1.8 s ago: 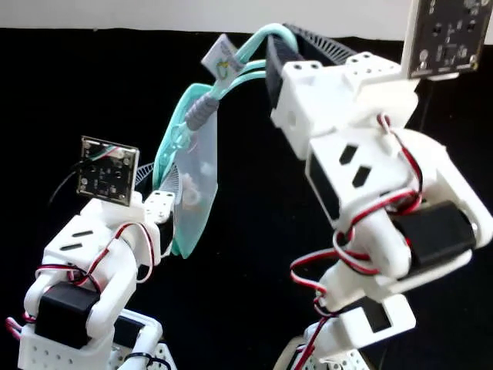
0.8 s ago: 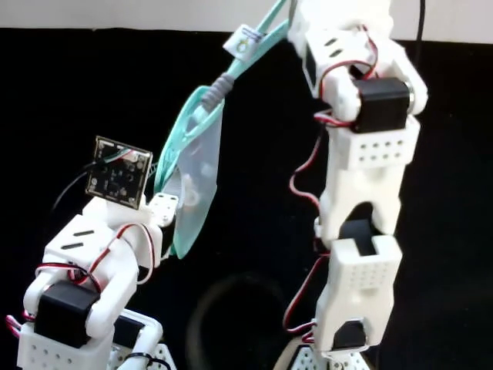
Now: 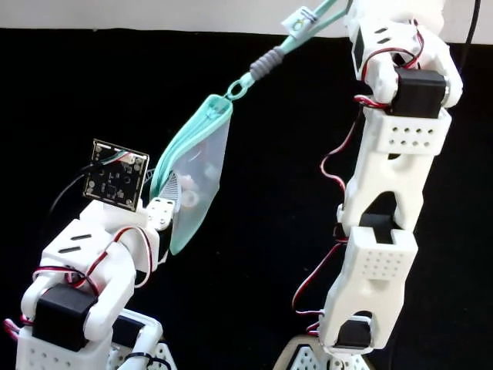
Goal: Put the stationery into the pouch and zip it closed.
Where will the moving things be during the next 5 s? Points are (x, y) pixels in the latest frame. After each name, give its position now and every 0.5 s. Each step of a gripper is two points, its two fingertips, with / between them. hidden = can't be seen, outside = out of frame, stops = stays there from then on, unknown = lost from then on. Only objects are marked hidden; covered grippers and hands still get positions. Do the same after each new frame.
translucent mint-trimmed zipper pouch: (192, 172) (189, 173) (185, 173) (170, 166) (91, 160) (102, 166) (151, 179) (164, 199) (173, 212) (182, 224) (182, 224)
left gripper: (167, 168)/(173, 170) (163, 170)/(169, 172) (159, 171)/(165, 173) (134, 157)/(139, 159) (73, 140)/(78, 142) (102, 141)/(107, 143) (188, 168)/(194, 171) (216, 192)/(224, 196) (157, 162)/(164, 164) (98, 132)/(104, 132) (41, 156)/(47, 156)
right gripper: (352, 8)/(358, 3) (359, 49)/(364, 45) (309, 88)/(317, 84) (272, 105)/(287, 100) (264, 108)/(280, 103) (267, 113)/(280, 109) (278, 137)/(286, 134) (285, 162)/(292, 159) (285, 172)/(291, 169) (284, 182)/(290, 179) (296, 150)/(302, 147)

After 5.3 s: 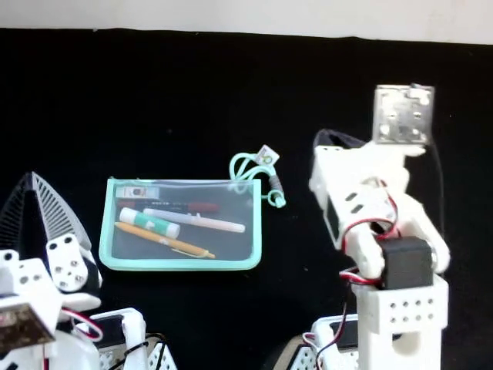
left gripper: (28, 173)/(34, 173) (55, 187)/(60, 187) (86, 203)/(92, 203) (98, 219)/(104, 219) (99, 235)/(104, 234) (92, 250)/(97, 249) (88, 260)/(93, 258) stops
right gripper: (318, 132)/(324, 129) (332, 183)/(337, 182) (313, 210)/(318, 208) (307, 228)/(312, 227) (306, 245)/(311, 243) (308, 260)/(314, 258) (310, 269)/(315, 267) stops

